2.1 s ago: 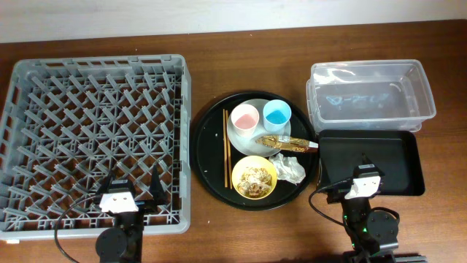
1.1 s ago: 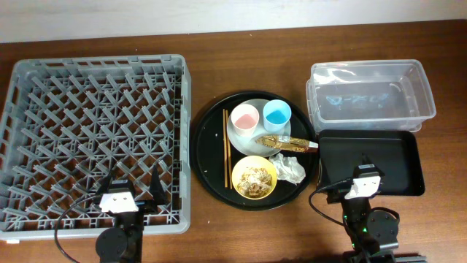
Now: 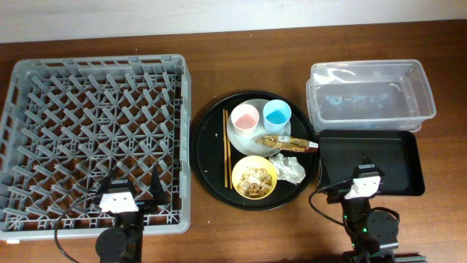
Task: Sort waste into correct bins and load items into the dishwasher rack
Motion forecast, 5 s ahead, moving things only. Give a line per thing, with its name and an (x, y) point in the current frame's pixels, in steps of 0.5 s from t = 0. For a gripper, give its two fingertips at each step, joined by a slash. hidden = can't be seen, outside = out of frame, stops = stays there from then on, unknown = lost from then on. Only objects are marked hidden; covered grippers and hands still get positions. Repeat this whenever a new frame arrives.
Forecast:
wooden chopstick: (225, 148) (225, 148) (225, 148) (225, 148) (225, 148) (225, 148) (225, 148) (224, 149) (219, 142) (203, 133) (172, 134)
robot's left gripper: (115, 171)/(154, 167) (113, 169)/(153, 166) (112, 159)/(158, 168) (177, 126)/(196, 124) (217, 149)/(223, 149) (220, 153)/(224, 153) (221, 154)/(225, 154) (224, 154)/(227, 154) (221, 158)/(222, 158) (198, 128)/(198, 128) (175, 144)/(175, 144)

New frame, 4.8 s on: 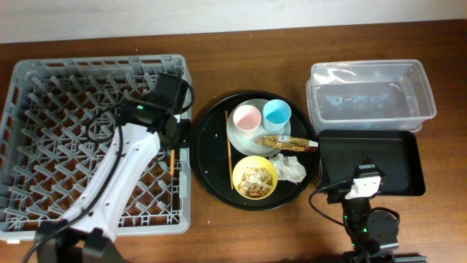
wooden chopstick: (172, 134) hidden (172, 145) stops
wooden chopstick: (229, 150) (229, 150) (229, 150) (229, 150) (229, 150) (229, 150) (227, 150) (219, 140) (173, 123) (170, 139) (172, 145)
robot's left gripper: (173, 140)/(173, 140) (169, 145)/(179, 145) (220, 137)/(232, 138) (230, 148)/(243, 149) (220, 154)/(232, 153) (223, 161)/(234, 159) (222, 160)/(230, 159) (220, 158)/(220, 158) (160, 137)/(160, 137) (164, 146)/(173, 146) (144, 124)/(181, 121)

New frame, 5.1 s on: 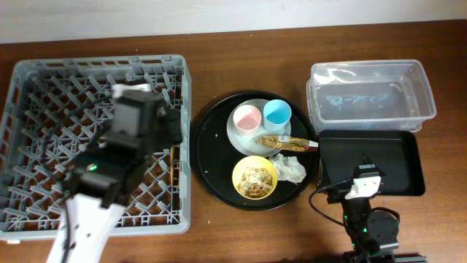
crumpled white napkin: (287, 168) (287, 168) (287, 168) (287, 168) (287, 168) (287, 168) (287, 167) (287, 166) hidden hidden (331, 100)
robot's left gripper: (126, 125)/(169, 117) (111, 144)/(150, 126) stops
robot's right gripper: (323, 159)/(361, 155) (312, 169)/(348, 158) (330, 142)/(373, 133) (305, 165)/(323, 167) (276, 163)/(307, 172) (272, 165)/(300, 173) (282, 171)/(301, 176) (301, 123)/(302, 123) (339, 95)/(352, 100) (323, 97)/(353, 110) (286, 151)/(308, 166)

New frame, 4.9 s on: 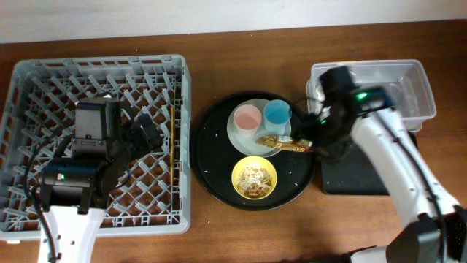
gold wrapper: (287, 143) (287, 143) (287, 143) (288, 137) (363, 102) (363, 110) stops
yellow bowl: (254, 178) (254, 178) (254, 178) (254, 178) (254, 178) (254, 178) (254, 178) (254, 178) (257, 177) (266, 177) (274, 176)
food scraps: (255, 182) (255, 182) (255, 182) (255, 182) (255, 182) (255, 182) (255, 182) hidden hidden hidden (278, 180)
robot's right gripper: (294, 143)/(317, 157) (286, 146)/(302, 167) (288, 141)/(300, 159) (295, 133)/(295, 133) (378, 96)/(378, 97) (325, 124)/(339, 135) (223, 216)/(250, 195) (219, 204)/(245, 183) (231, 193)/(240, 186) (255, 185)/(261, 181) (257, 190)/(262, 187)

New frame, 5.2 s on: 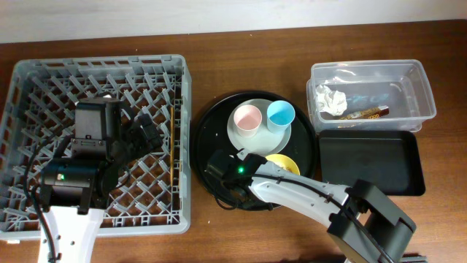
yellow bowl: (277, 175) (329, 147) (361, 139) (367, 140) (365, 145) (362, 150) (332, 162) (295, 175) (258, 188) (257, 182) (257, 178)
food scraps: (278, 180) (328, 153) (367, 147) (372, 158) (368, 160) (363, 163) stops
robot's right gripper: (259, 188)/(259, 188) (299, 147)/(299, 147) (349, 128)/(349, 128) (372, 131)/(372, 131) (377, 129)/(377, 130) (373, 135)/(373, 135) (288, 166)/(289, 166) (240, 194)/(252, 190) (252, 187)/(255, 186) (252, 177)/(256, 175) (255, 168)/(261, 166)

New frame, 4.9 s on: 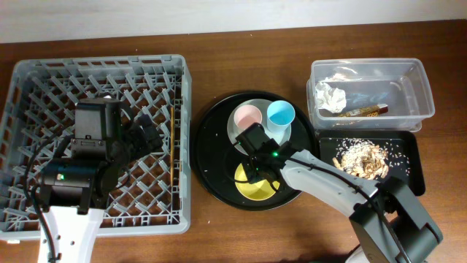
pink cup: (247, 121) (247, 121) hidden hidden (283, 115) (256, 134) (237, 151) (245, 129) (244, 127) (243, 125) (242, 123)
robot's left gripper: (112, 146)/(151, 128) (112, 146)/(151, 128) (112, 147)/(151, 128) (112, 147)/(151, 128) (176, 133)/(203, 133) (229, 143)/(237, 171) (234, 149)/(236, 180) (226, 115)/(236, 151) (226, 117)/(235, 156) (239, 115)/(248, 150) (239, 120)/(248, 148)
robot's right gripper: (254, 168)/(260, 166) (231, 135)/(248, 124) (232, 132)/(245, 123) (235, 101)/(235, 101) (282, 136)/(282, 136) (271, 143)/(271, 143) (252, 161)/(252, 160) (263, 139)/(263, 139) (263, 131)/(263, 131) (266, 136)/(265, 136) (265, 135)/(265, 134)

